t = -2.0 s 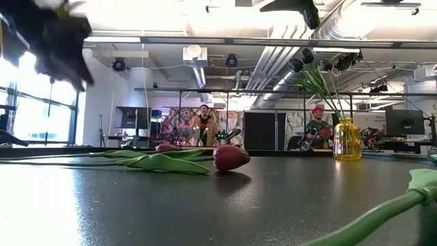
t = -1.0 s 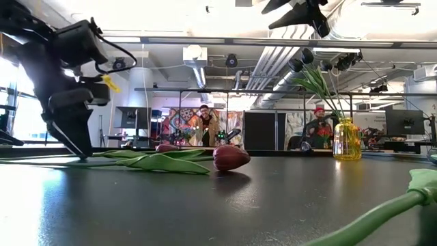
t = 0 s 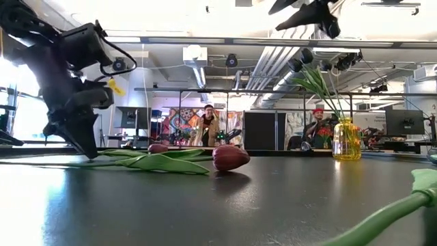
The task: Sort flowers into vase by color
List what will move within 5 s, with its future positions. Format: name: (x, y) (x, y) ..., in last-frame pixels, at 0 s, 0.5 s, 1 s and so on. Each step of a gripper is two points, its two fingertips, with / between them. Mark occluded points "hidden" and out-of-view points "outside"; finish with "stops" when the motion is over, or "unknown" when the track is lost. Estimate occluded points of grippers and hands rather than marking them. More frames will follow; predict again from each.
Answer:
red tulip: (109, 152) (107, 107) (106, 61) (91, 20) hidden hidden hidden hidden hidden hidden hidden
right gripper: (276, 29)/(268, 14) outside outside outside (312, 5)/(309, 0) (308, 12)/(301, 1) (300, 24)/(290, 8) (291, 32)/(281, 16) (280, 31)/(270, 14) (269, 30)/(259, 13) (266, 27)/(255, 10)

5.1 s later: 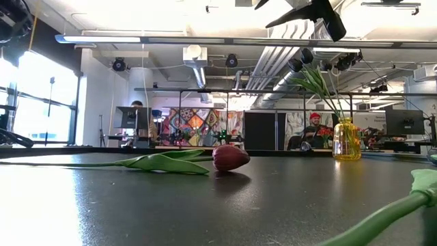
left gripper: outside outside outside outside outside outside (105, 8)/(104, 1) outside (139, 8)/(139, 0) (141, 25)/(143, 14) (143, 31)/(145, 20)
right gripper: (266, 27)/(255, 9) (268, 19)/(272, 6) outside (270, 10)/(269, 0) (287, 35)/(282, 23) (337, 73)/(342, 67) (397, 113)/(412, 112) (431, 135)/(436, 132) (436, 147)/(436, 142) (436, 156)/(436, 149) (436, 168)/(436, 163)

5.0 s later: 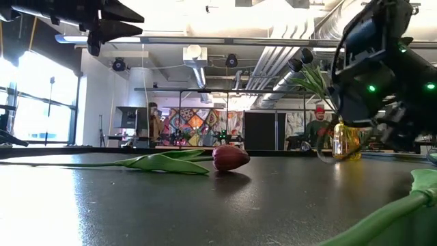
black tulip: (434, 158) (428, 160) (425, 159) (425, 161) (425, 161) (423, 161) (411, 161) (412, 161) (418, 163) (413, 163) (392, 159)
left gripper: (143, 31)/(145, 20) (142, 33)/(144, 23) (142, 39)/(145, 28) (142, 46)/(145, 36) (143, 46)/(145, 35) (142, 48)/(145, 36) (141, 49)/(144, 37) stops
right gripper: (436, 168)/(436, 163) (436, 168)/(436, 163) (389, 131)/(396, 127) (429, 153)/(436, 149) (424, 157)/(436, 155) (420, 158)/(432, 156) (397, 159)/(408, 156) (397, 151)/(407, 149) (412, 156)/(424, 154) (409, 161)/(418, 160) (381, 154)/(387, 153)

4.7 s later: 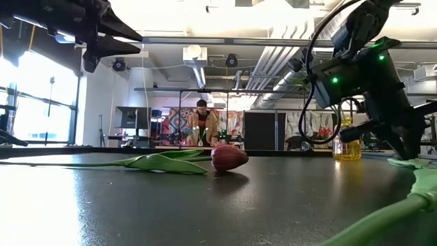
black tulip: (411, 163) (381, 155) (341, 112) (334, 49) (349, 42) (351, 55) (346, 68) (346, 75) (343, 81) (342, 84) (338, 86)
yellow glass vase: (347, 140) (347, 140) (347, 140) (347, 140) (347, 140) (347, 140) (347, 140) (348, 140) (354, 140) (360, 140) (362, 140)
right gripper: (406, 161)/(414, 160) (368, 147)/(373, 146) (312, 88)/(317, 87) (322, 24)/(327, 23) (347, 18)/(351, 18) (351, 31)/(356, 31) (343, 45)/(348, 44) (339, 52)/(344, 51) (330, 63)/(334, 62) (322, 65)/(328, 64) (319, 59)/(329, 58)

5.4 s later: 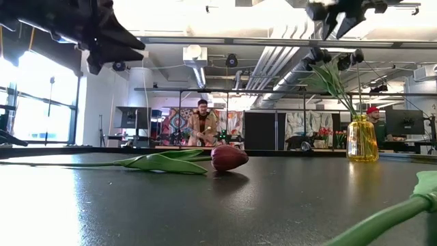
red tulip: (154, 162) (154, 162) (154, 162) (155, 162) (157, 162) (158, 161) (163, 153) (166, 127) (166, 53) hidden hidden
left gripper: (144, 57)/(145, 46) (155, 78)/(157, 69) (144, 119)/(149, 115) (126, 159)/(130, 155) (125, 164)/(129, 161) (124, 169)/(128, 167) (133, 160)/(136, 157) (142, 134)/(146, 131) (154, 59)/(157, 56) outside outside
right gripper: (324, 40)/(337, 38) (315, 10)/(325, 5) outside outside outside outside outside outside outside outside (299, 3)/(294, 0)

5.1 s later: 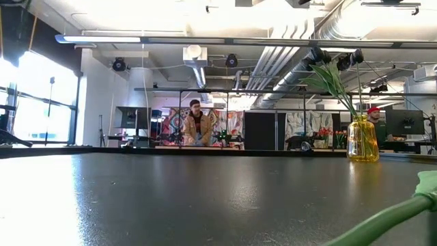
right gripper: (299, 3)/(294, 0) (288, 5)/(283, 0) (280, 6)/(275, 0) (279, 4)/(276, 0) outside outside outside outside outside (384, 49)/(396, 46) (436, 135)/(436, 128)

